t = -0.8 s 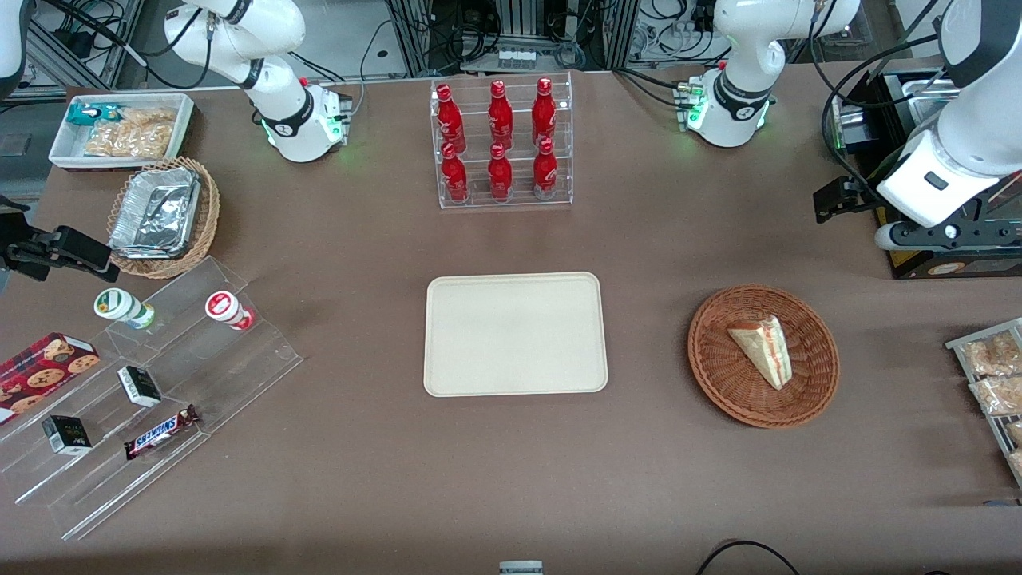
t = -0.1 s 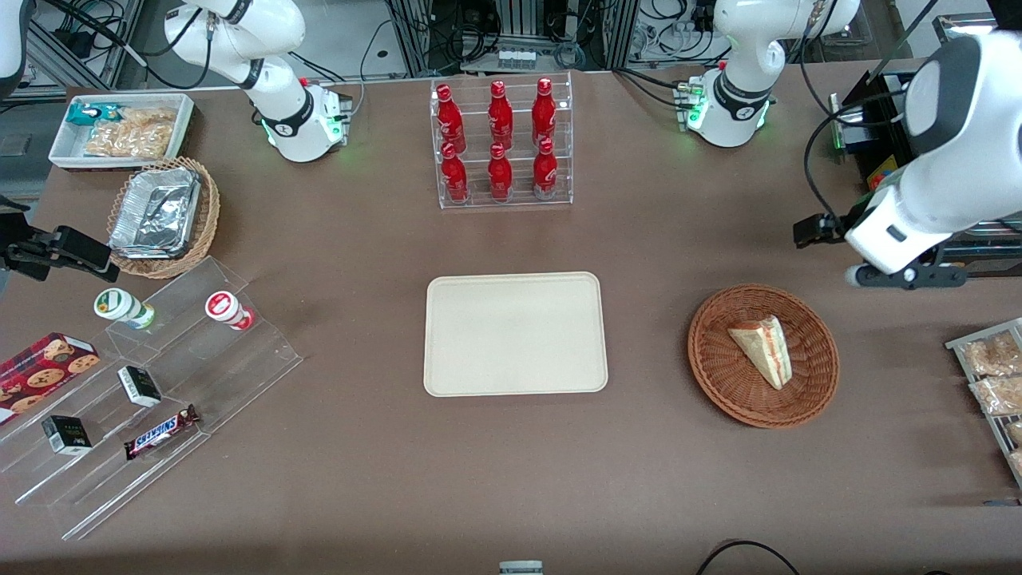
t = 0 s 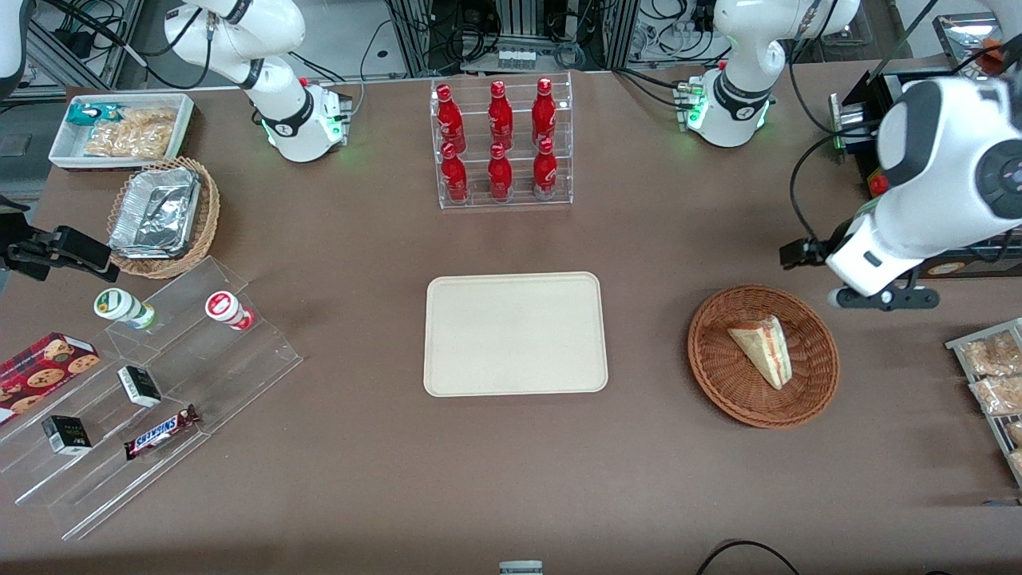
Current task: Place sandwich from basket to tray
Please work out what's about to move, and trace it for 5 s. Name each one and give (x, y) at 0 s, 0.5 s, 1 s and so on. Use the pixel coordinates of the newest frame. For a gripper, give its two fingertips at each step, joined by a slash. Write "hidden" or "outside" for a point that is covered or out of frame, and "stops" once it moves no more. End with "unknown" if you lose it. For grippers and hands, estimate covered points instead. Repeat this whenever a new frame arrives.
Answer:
wrapped triangular sandwich: (763, 350) (763, 350) (763, 350) (763, 352) (763, 354) (763, 343) (689, 345) (610, 337) (533, 328) (514, 327) (508, 327)
gripper: (789, 263)/(845, 263) (762, 301)/(811, 300) (759, 332)/(797, 311) (752, 352)/(779, 322) (751, 346)/(769, 329) (763, 326)/(770, 323) (684, 321)/(691, 320) (587, 316)/(594, 315) (527, 307)/(533, 306) (510, 309)/(518, 307) (489, 311)/(524, 305)

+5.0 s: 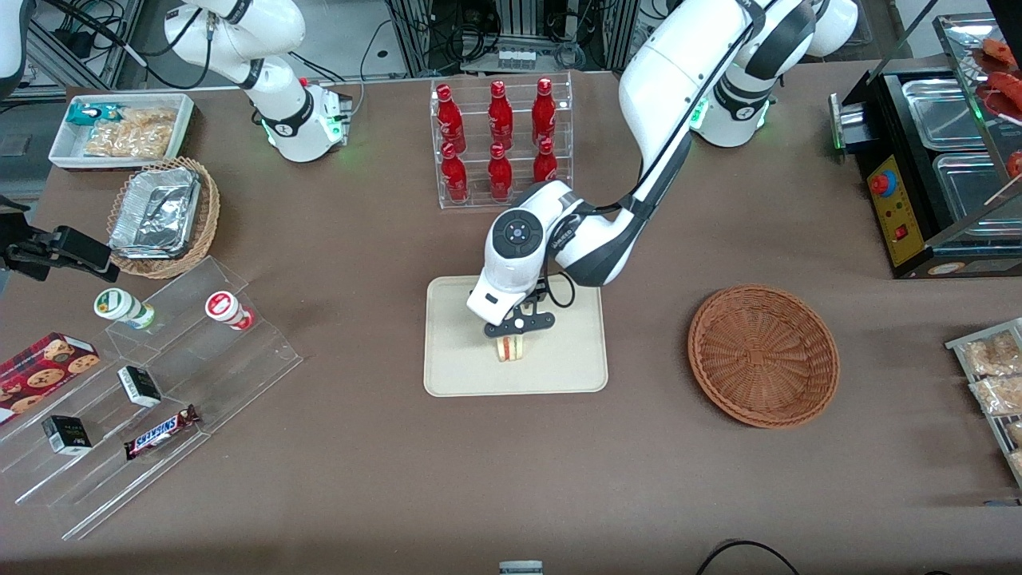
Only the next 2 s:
gripper: (490, 311)/(524, 305) (532, 303)/(579, 290) (621, 309)/(669, 289) (698, 292)/(751, 279) (785, 241)/(844, 241)

